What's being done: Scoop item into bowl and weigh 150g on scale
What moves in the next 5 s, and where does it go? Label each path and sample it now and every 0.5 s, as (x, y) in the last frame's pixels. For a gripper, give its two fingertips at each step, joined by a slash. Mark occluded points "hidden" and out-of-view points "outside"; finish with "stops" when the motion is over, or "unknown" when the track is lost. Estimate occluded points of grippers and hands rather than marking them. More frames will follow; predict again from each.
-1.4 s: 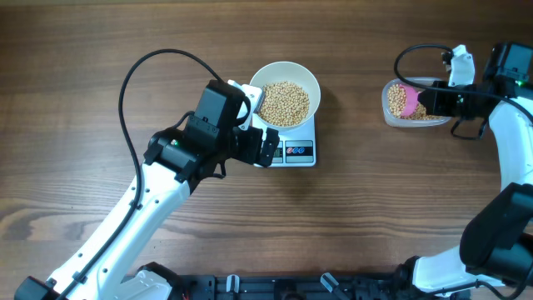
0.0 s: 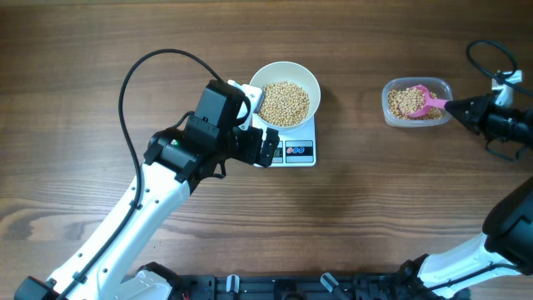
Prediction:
pink scoop: (421, 102) (410, 98) (400, 93) (379, 89) (313, 86) (296, 84) (292, 83) (282, 84) hidden (357, 64) (437, 77)
robot's right gripper: (448, 106)/(448, 106) (464, 111)/(464, 111) (459, 107)/(459, 107) (405, 95)/(405, 95) (337, 85)/(337, 85) (314, 77)/(315, 76) (303, 78)/(303, 78) (293, 81)/(293, 80) (297, 75)/(297, 74) (384, 48)/(385, 48) (461, 77)/(461, 77)

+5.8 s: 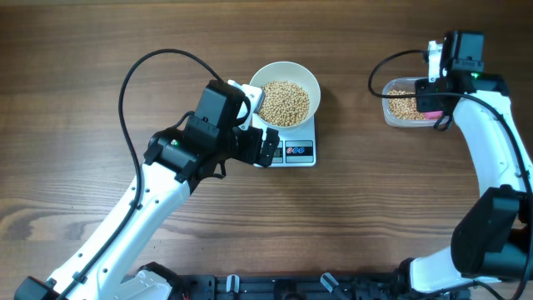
pink scoop: (431, 106) (422, 106) (412, 103) (409, 103) (410, 103) (413, 102) (422, 100) (436, 96) (412, 90) (347, 88) (308, 83)
robot's right gripper: (436, 96)/(436, 96) (418, 98)/(418, 98) (407, 99)/(407, 99) (415, 100)/(415, 100) (419, 102)/(419, 102) (435, 104)/(435, 104) (450, 105)/(450, 105) (472, 105)/(472, 106) (454, 94)/(454, 94) (368, 90)/(368, 90) (330, 65)/(330, 65)

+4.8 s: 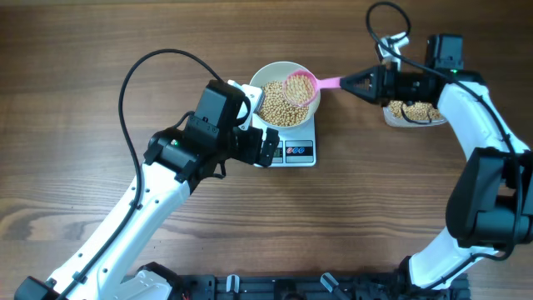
pink scoop: (308, 87) (309, 78) (310, 70) (311, 62) (290, 73) (296, 70) (303, 74) (306, 72) (296, 78) stops
robot's right gripper: (340, 82)/(340, 82) (322, 60)/(323, 60) (329, 53)/(329, 54) (336, 60)/(336, 60) (311, 69)/(311, 69) (315, 63)/(316, 63) (319, 68)/(319, 68) (322, 66)/(322, 66) (310, 73)/(310, 73) (313, 71)/(313, 71) (300, 79)/(300, 78)

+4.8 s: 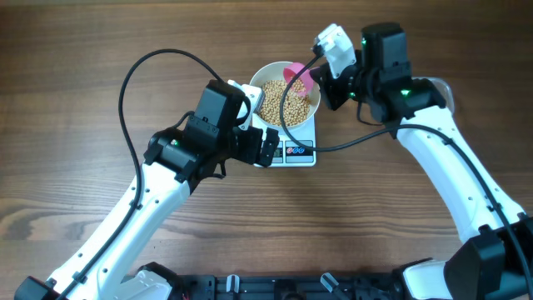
pink scoop: (301, 77) (293, 77) (288, 79) (288, 86) (312, 72) (305, 72) (299, 72) (295, 81) (288, 88) (280, 93) (290, 91)
robot's right gripper: (313, 73)/(313, 73) (300, 78)/(300, 77) (300, 72)/(300, 72) (299, 80)/(300, 80) (327, 67)/(327, 67) (321, 67)/(321, 67) (311, 66)/(312, 66) (308, 78)/(308, 78) (303, 99)/(303, 99) (295, 105)/(295, 105) (303, 101)/(303, 101)

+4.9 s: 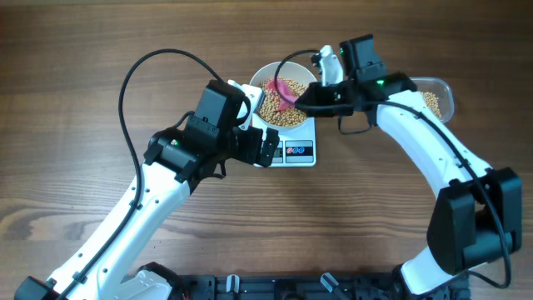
pink scoop: (281, 94) (327, 78) (374, 61) (411, 48) hidden hidden hidden hidden (361, 24) (331, 42) (292, 65)
robot's right gripper: (298, 104)/(299, 104) (318, 90)/(318, 91) (354, 71)/(354, 71) (448, 77)/(448, 77) (468, 114)/(468, 114) (443, 106)/(444, 106) (436, 98)/(436, 98) (423, 89)/(424, 89) (396, 41)/(396, 41) (331, 54)/(331, 54) (309, 73)/(310, 73)

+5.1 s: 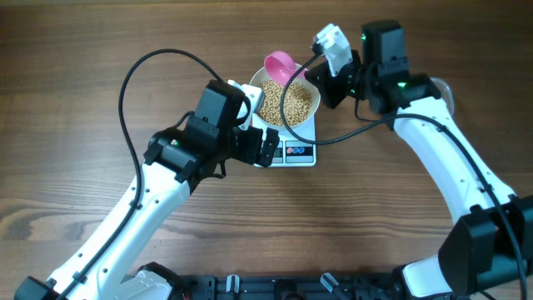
pink scoop: (285, 69) (286, 73) (288, 77) (286, 80) (280, 87) (279, 91) (277, 97) (277, 102) (283, 97) (295, 88) (324, 66)
robot's right gripper: (308, 75)/(308, 75) (309, 78)/(309, 78) (309, 81)/(309, 81) (303, 85)/(303, 85) (297, 90)/(297, 89) (297, 99)/(297, 99) (297, 111)/(297, 111) (295, 115)/(295, 115) (300, 112)/(300, 112) (317, 97)/(317, 97) (342, 73)/(342, 73)

